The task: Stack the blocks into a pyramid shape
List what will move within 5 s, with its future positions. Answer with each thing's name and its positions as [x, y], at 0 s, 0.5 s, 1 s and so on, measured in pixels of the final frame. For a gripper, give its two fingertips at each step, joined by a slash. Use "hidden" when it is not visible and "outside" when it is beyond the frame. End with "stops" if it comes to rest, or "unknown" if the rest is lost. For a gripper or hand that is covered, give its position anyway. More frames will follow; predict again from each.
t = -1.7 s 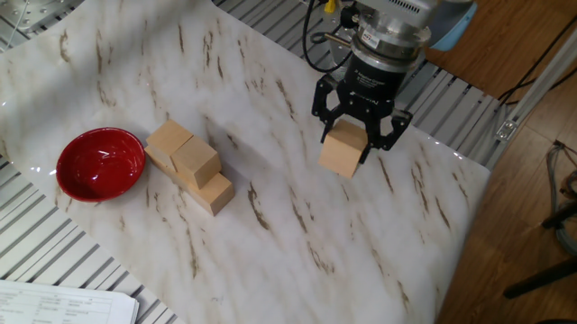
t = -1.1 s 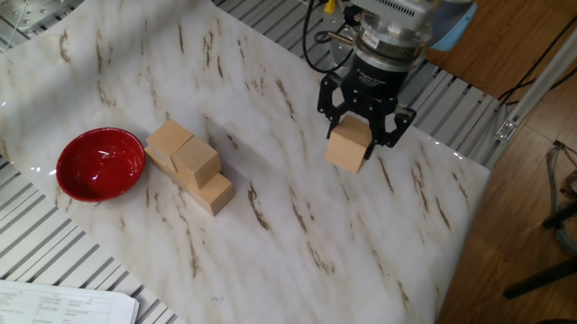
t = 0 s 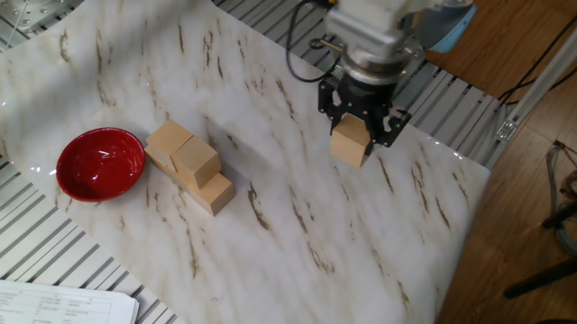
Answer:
wooden cube block: [351, 141] [338, 146] [325, 150] [323, 158] [318, 172] [305, 192] [289, 205] [281, 206] [285, 205] [281, 204] [267, 205]
gripper: [354, 141]/[353, 141] [343, 137]/[343, 137] [328, 144]/[327, 143] [325, 155]/[324, 154] [326, 161]/[326, 161] [316, 180]/[316, 180] [294, 206]/[294, 206] [286, 206]/[285, 206] [290, 204]/[290, 204] [286, 202]/[286, 202] [274, 204]/[273, 204]

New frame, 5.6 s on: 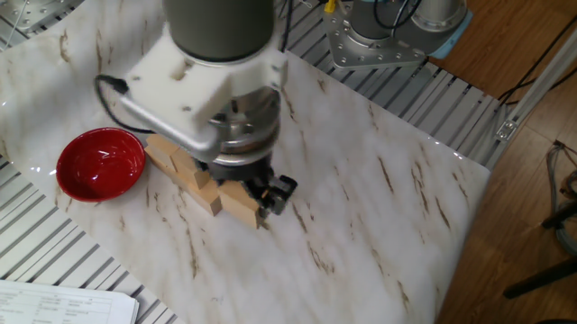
wooden cube block: [241, 202] [191, 197] [196, 221] [200, 222] [203, 215] [207, 208] [201, 208] [191, 209] [180, 200] [162, 183] [138, 153]
gripper: [247, 197]/[247, 197] [199, 193]/[198, 193] [184, 218]/[183, 218] [200, 221]/[199, 221] [203, 212]/[202, 213] [205, 210]/[205, 210] [199, 206]/[198, 207] [188, 209]/[187, 209] [183, 206]/[183, 206] [163, 187]/[162, 188] [135, 153]/[135, 153]

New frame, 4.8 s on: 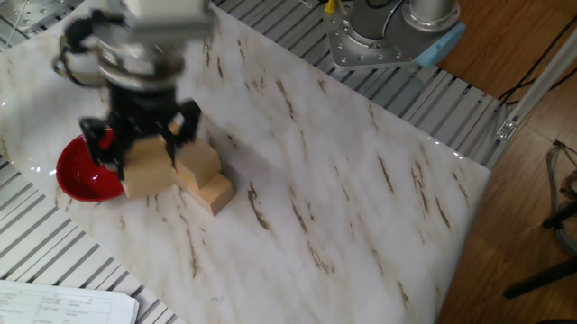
wooden cube block: [147, 167] [134, 136] [155, 125] [158, 123] [162, 120] [166, 122] [171, 129] [177, 132] [184, 133] stops
gripper: [148, 171]/[147, 172] [133, 141]/[132, 141] [164, 127]/[164, 127] [170, 107]/[170, 107] [163, 115]/[162, 115] [163, 122]/[163, 122] [167, 127]/[166, 128] [175, 135]/[175, 135] [181, 134]/[181, 135] [190, 133]/[189, 133] [185, 132]/[185, 133]

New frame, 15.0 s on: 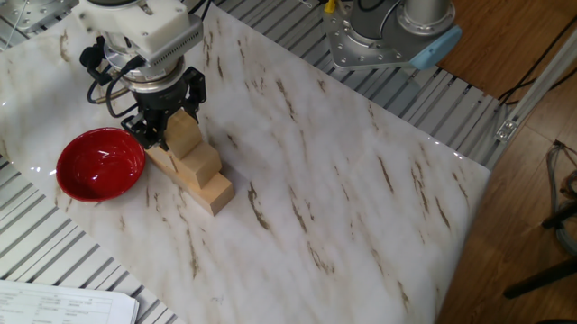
gripper: [182, 136]/[181, 136] [179, 136]/[175, 140] [182, 138]/[176, 142] [187, 135]/[175, 145] [189, 132]/[171, 147] [193, 128]/[171, 149] [195, 125]/[169, 150] [193, 117]/[159, 151] [191, 116]/[158, 149] [174, 108]/[141, 140] [182, 106]/[147, 137]

